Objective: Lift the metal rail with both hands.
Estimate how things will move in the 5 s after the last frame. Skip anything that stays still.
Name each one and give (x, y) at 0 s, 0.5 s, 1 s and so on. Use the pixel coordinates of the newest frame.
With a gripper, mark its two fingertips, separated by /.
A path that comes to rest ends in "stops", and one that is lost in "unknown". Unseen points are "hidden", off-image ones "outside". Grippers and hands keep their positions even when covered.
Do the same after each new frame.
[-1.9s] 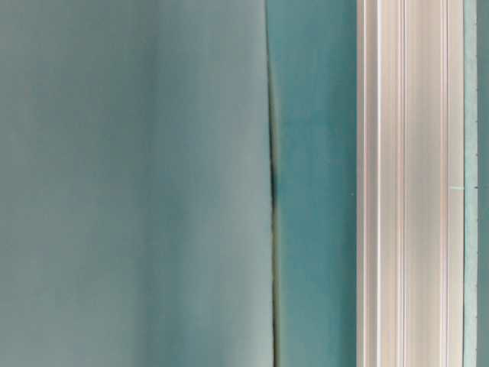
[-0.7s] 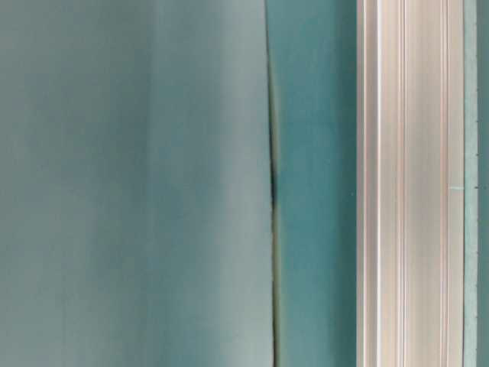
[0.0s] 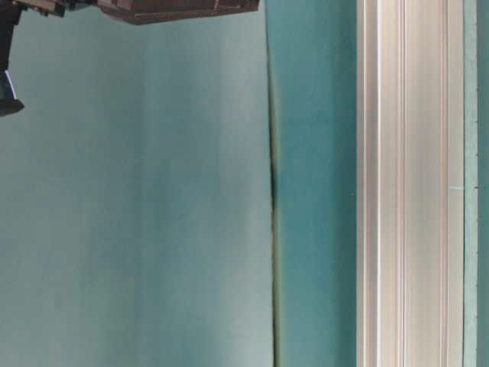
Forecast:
silver metal rail: (410, 186) (410, 186) (410, 186) (410, 186) (410, 186) (411, 186) (412, 186) (412, 186) (373, 189) (284, 187) (207, 187)
left gripper: outside (274, 365)/(291, 365) (330, 362)/(362, 365) (377, 360)/(422, 365) (401, 356)/(455, 365) (408, 353)/(456, 365) (412, 351)/(452, 365) (412, 350)/(450, 365) (360, 359)/(392, 365) (290, 359)/(313, 365) (217, 361)/(235, 365)
right gripper: (258, 3)/(279, 0) (269, 2)/(291, 0) (314, 11)/(346, 0) (367, 16)/(410, 0) (400, 16)/(452, 0) (409, 13)/(455, 0) (413, 11)/(452, 0) (414, 11)/(450, 0) (386, 11)/(421, 0) (288, 6)/(313, 0) (214, 5)/(232, 0)

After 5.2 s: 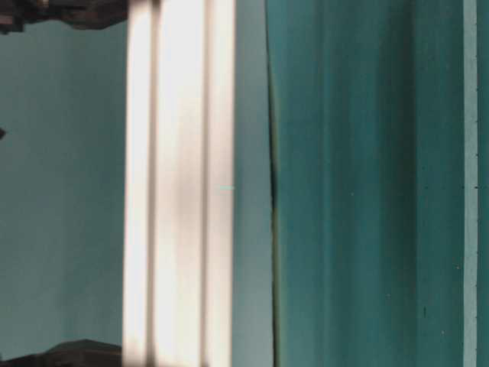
silver metal rail: (180, 187) (85, 184) (15, 188) (2, 187) hidden hidden (59, 180) (209, 186) (279, 194) (328, 197) (364, 191)
left gripper: (187, 362)/(205, 365) (107, 362)/(116, 365) outside outside outside outside (88, 346)/(98, 365) (220, 347)/(240, 365) (280, 355)/(306, 365) (326, 354)/(355, 365) (364, 347)/(397, 364)
right gripper: (189, 5)/(206, 0) (105, 2)/(116, 0) outside outside outside outside (69, 9)/(76, 0) (209, 23)/(227, 6) (287, 40)/(311, 23) (336, 46)/(364, 30) (368, 39)/(399, 23)

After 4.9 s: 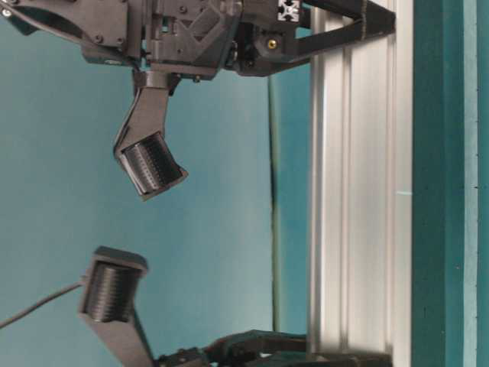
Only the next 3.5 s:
silver metal rail: (360, 191) (384, 190) (401, 190) (408, 187) stops
left gripper: (359, 347)/(392, 365) (384, 344)/(418, 361) (400, 344)/(437, 361) (407, 340)/(443, 358) (406, 340)/(444, 357) (402, 341)/(446, 359) (389, 342)/(449, 365) (275, 354)/(312, 365)
right gripper: (364, 39)/(395, 23) (386, 37)/(418, 21) (399, 34)/(433, 17) (409, 30)/(444, 12) (409, 30)/(445, 12) (399, 39)/(457, 8) (397, 41)/(459, 7) (292, 51)/(325, 24)

